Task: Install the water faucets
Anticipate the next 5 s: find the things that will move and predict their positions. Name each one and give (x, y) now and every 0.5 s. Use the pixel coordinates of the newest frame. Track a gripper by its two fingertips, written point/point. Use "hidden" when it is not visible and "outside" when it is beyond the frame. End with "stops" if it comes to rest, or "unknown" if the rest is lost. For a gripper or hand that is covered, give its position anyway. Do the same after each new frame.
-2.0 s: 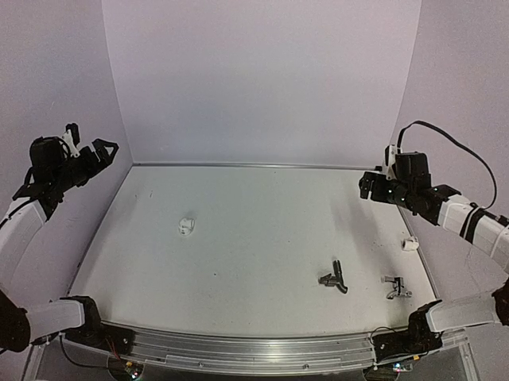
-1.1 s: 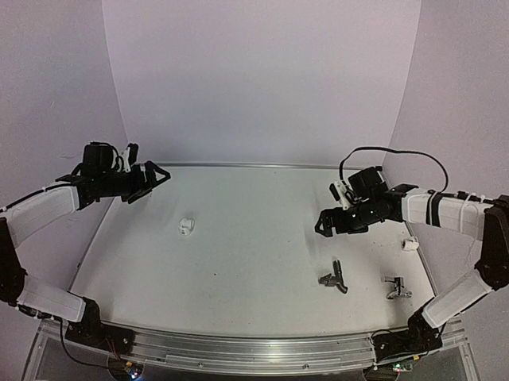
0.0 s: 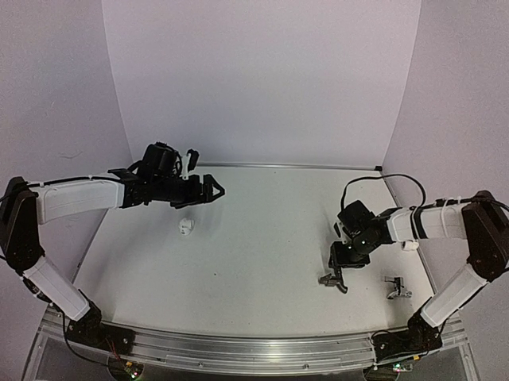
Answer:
dark metal faucet with lever: (335, 278) (331, 272) (316, 255) (312, 251) (312, 251) (313, 248) (289, 236) (284, 234) (283, 234) (274, 224) (263, 211)
left gripper: (211, 200)/(225, 192) (214, 198)/(228, 187) (222, 201)/(238, 188) (227, 203)/(243, 190) (228, 203)/(244, 190) (231, 206)/(247, 193) (247, 219)/(262, 205) (262, 221)/(272, 211) (270, 219)/(275, 214) (262, 209)/(266, 204) (249, 196)/(253, 191)
right gripper: (335, 268)/(329, 264) (329, 263)/(322, 257) (312, 236)/(302, 228) (309, 233)/(300, 223) (305, 261)/(301, 240) (306, 255)/(303, 240) (286, 247)/(286, 238) (280, 245)/(281, 236) (279, 245)/(280, 236) (271, 236)/(273, 225) (261, 223)/(264, 211)

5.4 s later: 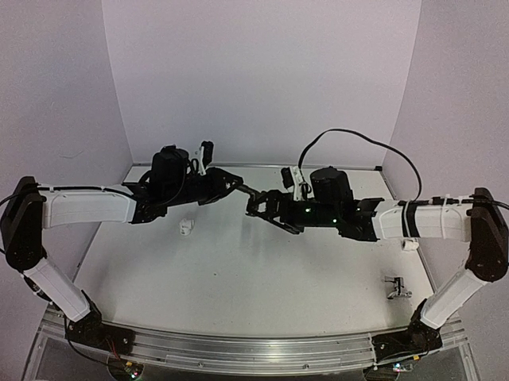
dark metal faucet with lever: (254, 200) (253, 199) (255, 194) (260, 198) (258, 200) (260, 201) (274, 205) (293, 211) (313, 217) (317, 216) (319, 213)
left gripper: (239, 185)/(243, 180) (239, 185)/(243, 180) (238, 185)/(242, 179) (243, 184)/(246, 179) (244, 184)/(247, 179) (244, 187)/(248, 179) (228, 194)/(237, 187) (201, 203)/(217, 198) (175, 212)/(197, 210) (173, 220)/(201, 213) (172, 225)/(197, 224)
right gripper: (253, 213)/(256, 198) (250, 211)/(253, 198) (255, 211)/(255, 204) (265, 205)/(263, 190) (260, 205)/(257, 191) (259, 202)/(257, 193) (271, 203)/(270, 197) (289, 209)/(288, 203) (307, 215)/(307, 208) (310, 215)/(310, 208) (313, 211)/(313, 204)

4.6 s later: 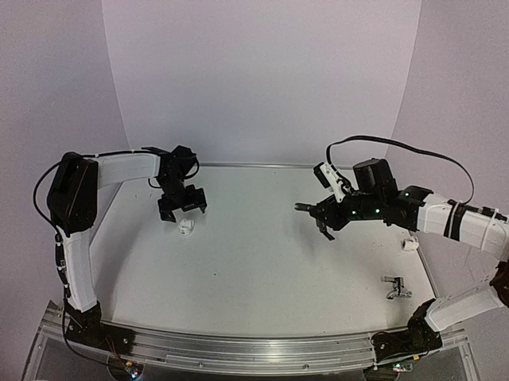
dark metal faucet with lever: (317, 216) (320, 212) (320, 212) (316, 201) (300, 172) (283, 151) (278, 144) (275, 144) (269, 142) (267, 142) (265, 142)
white plastic pipe fitting: (186, 226) (186, 226) (185, 226) (210, 199) (233, 159) (236, 147) (234, 137) (234, 136) (232, 135) stops
left gripper: (174, 221)/(204, 213) (172, 226)/(196, 227) (176, 226)/(193, 227) (215, 195)/(210, 202) (239, 150)/(229, 163) (242, 137)/(234, 155) (239, 125)/(235, 145) (239, 123)/(235, 144) (238, 122)/(234, 143) stops
right gripper: (310, 214)/(310, 207) (313, 210)/(313, 203) (313, 210)/(313, 203) (308, 200)/(308, 193) (293, 172)/(295, 163) (277, 153)/(281, 142) (273, 145)/(277, 133) (271, 146)/(274, 134) (266, 144)/(269, 132) (263, 144)/(267, 132) (261, 144)/(265, 131)

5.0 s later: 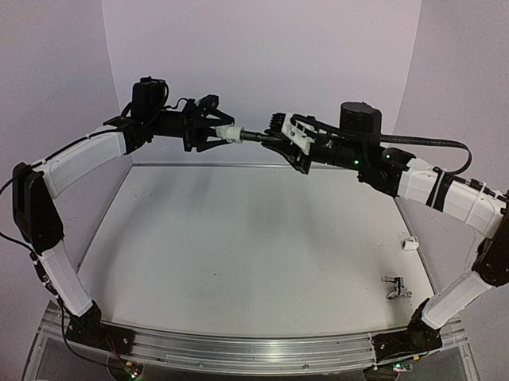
dark metal faucet with lever: (265, 142) (264, 143) (264, 144) (263, 143) (262, 142) (261, 140) (259, 138) (257, 135) (255, 139) (255, 147) (264, 146)
white plastic pipe fitting: (229, 133) (228, 133) (227, 132) (226, 130) (224, 128) (222, 125) (220, 123) (218, 121) (216, 124) (220, 129) (229, 130)
left gripper: (235, 121)/(231, 142) (232, 120)/(228, 140) (231, 121)/(227, 137) (231, 122)/(226, 133) (229, 126)/(226, 126) (226, 128)/(225, 118) (224, 131)/(225, 113) (221, 132)/(223, 110) (218, 136)/(222, 111) (221, 140)/(225, 118) (231, 136)/(233, 122)
right gripper: (261, 144)/(265, 131) (260, 143)/(263, 131) (259, 142)/(262, 131) (258, 140)/(261, 130) (257, 138)/(259, 130) (256, 134)/(258, 128) (254, 132)/(256, 128) (251, 130)/(254, 128) (249, 126)/(250, 128) (261, 119)/(260, 124) (297, 120)/(300, 115)

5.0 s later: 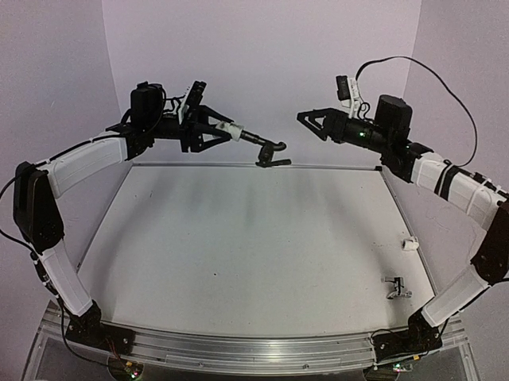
dark metal faucet with lever: (264, 148) (262, 124) (259, 121) (258, 130) (257, 127) (257, 127) (257, 124) (256, 121) (252, 121) (250, 129) (250, 133)
white plastic pipe fitting: (230, 130) (224, 123) (223, 125) (220, 135) (219, 133) (219, 132) (217, 128) (215, 126) (210, 125) (209, 130) (213, 128)
left gripper: (231, 137)/(234, 121) (231, 117)/(227, 125) (228, 114)/(224, 132) (225, 122)/(222, 142) (224, 120)/(220, 141) (224, 119)/(220, 140) (222, 118)/(218, 134) (221, 128)/(219, 120) (215, 137)/(214, 115) (213, 141)/(212, 117) (217, 136)/(215, 118)
right gripper: (297, 118)/(299, 114) (297, 145)/(310, 117) (283, 150)/(292, 123) (265, 144)/(271, 123) (260, 138)/(265, 124) (257, 139)/(263, 128) (256, 135)/(260, 129) (255, 129)/(258, 125) (254, 126)/(254, 130) (255, 121)/(256, 133) (284, 127)/(286, 138)

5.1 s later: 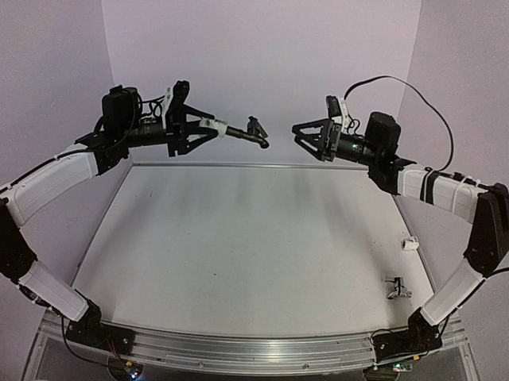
dark metal faucet with lever: (250, 133) (240, 140) (246, 159) (251, 161) (251, 161) (250, 160) (247, 156) (247, 162) (246, 166) (242, 137) (246, 137)
white plastic pipe fitting: (214, 127) (207, 134) (212, 153) (216, 154) (216, 154) (215, 149) (211, 139) (210, 143) (208, 147) (203, 130) (206, 136)
left gripper: (218, 133)/(216, 117) (212, 125)/(206, 138) (217, 141)/(213, 158) (220, 142)/(216, 160) (220, 142)/(216, 159) (220, 141)/(213, 153) (214, 146)/(212, 129) (212, 153)/(213, 133) (210, 157)/(213, 135) (208, 126)/(205, 127) (209, 125)/(203, 142)
right gripper: (293, 129)/(295, 139) (280, 149)/(287, 128) (257, 160)/(261, 141) (253, 156)/(256, 142) (246, 156)/(248, 148) (245, 153)/(247, 148) (243, 145)/(244, 142) (259, 130)/(260, 133) (275, 117)/(276, 124) (284, 150)/(293, 127) (255, 165)/(262, 134)

